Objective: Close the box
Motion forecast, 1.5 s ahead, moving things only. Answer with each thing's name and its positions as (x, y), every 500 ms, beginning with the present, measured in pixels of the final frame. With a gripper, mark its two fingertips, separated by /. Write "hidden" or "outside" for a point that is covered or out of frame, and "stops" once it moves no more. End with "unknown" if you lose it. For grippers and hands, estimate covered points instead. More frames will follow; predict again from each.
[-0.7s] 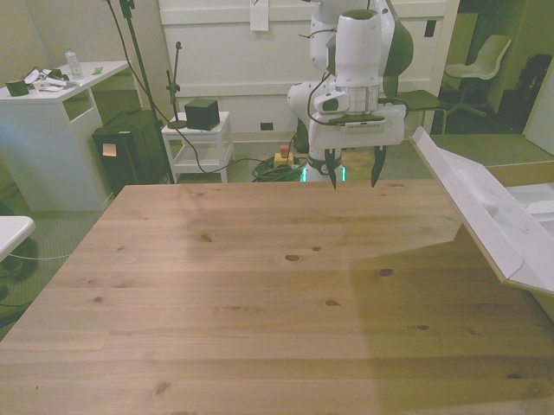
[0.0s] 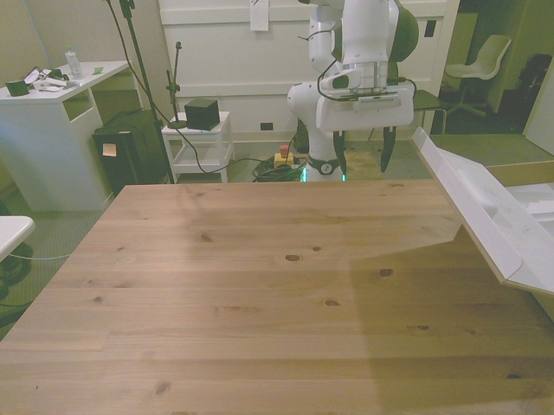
cardboard box lid: (495, 218) (495, 218) (511, 199) (523, 183)
robot gripper: (345, 175)/(383, 172) (367, 172)/(407, 164) (444, 165)/(477, 155) (506, 160)/(533, 147)

